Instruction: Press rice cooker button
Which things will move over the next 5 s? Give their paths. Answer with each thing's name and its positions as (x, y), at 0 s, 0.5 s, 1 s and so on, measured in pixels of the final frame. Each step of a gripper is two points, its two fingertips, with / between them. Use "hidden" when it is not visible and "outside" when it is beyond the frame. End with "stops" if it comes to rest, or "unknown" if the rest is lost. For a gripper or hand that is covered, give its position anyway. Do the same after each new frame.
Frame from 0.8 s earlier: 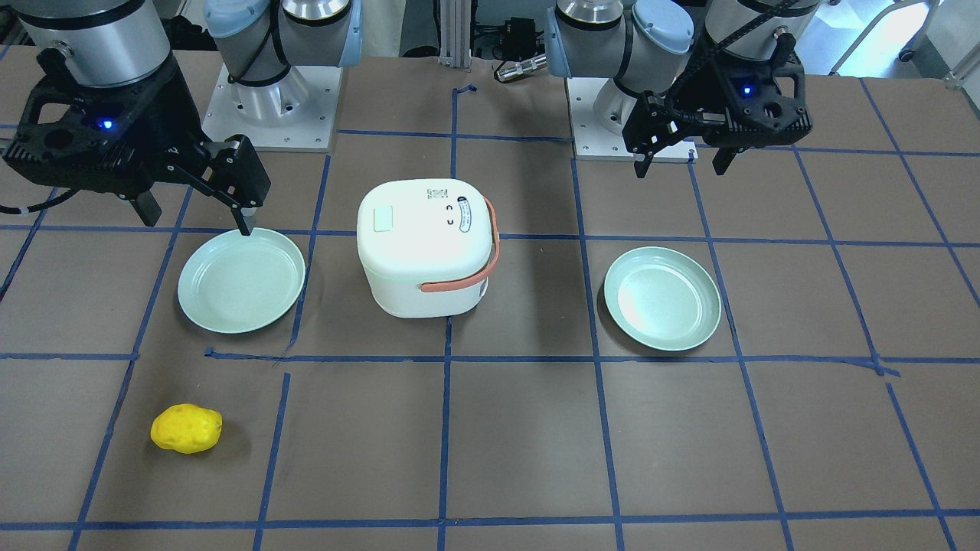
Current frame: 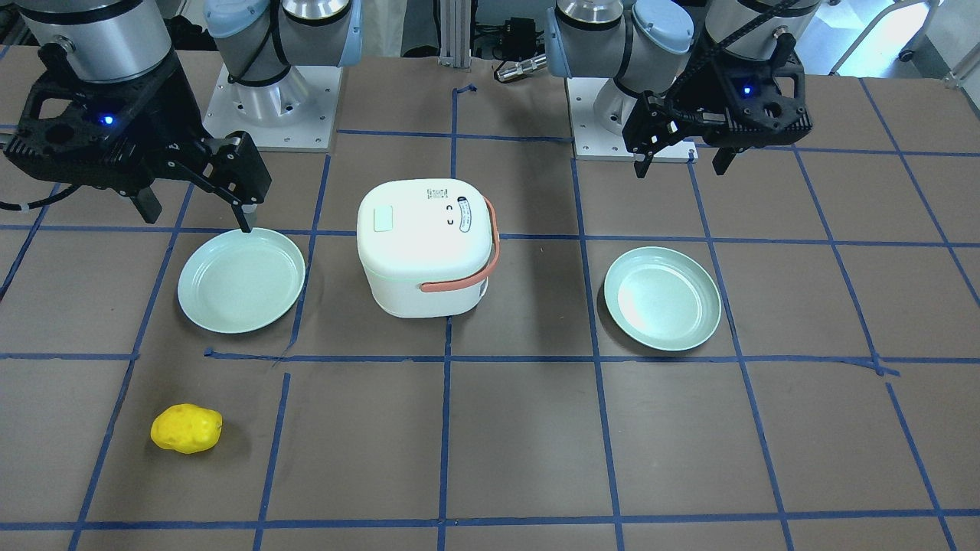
white rice cooker lid: (424, 228) (424, 228) (424, 228) (424, 228) (424, 228) (424, 228) (424, 227) (423, 226) (432, 218) (459, 199) (481, 184)
robot's right gripper: (246, 227)/(158, 217) (247, 227)/(160, 217) (270, 226)/(190, 218) (336, 213)/(308, 211) (363, 204)/(363, 204) (376, 213)/(376, 213) (379, 217)/(379, 217) (379, 218)/(379, 218) (388, 219)/(347, 217) (314, 218)/(234, 213) (244, 221)/(157, 214)

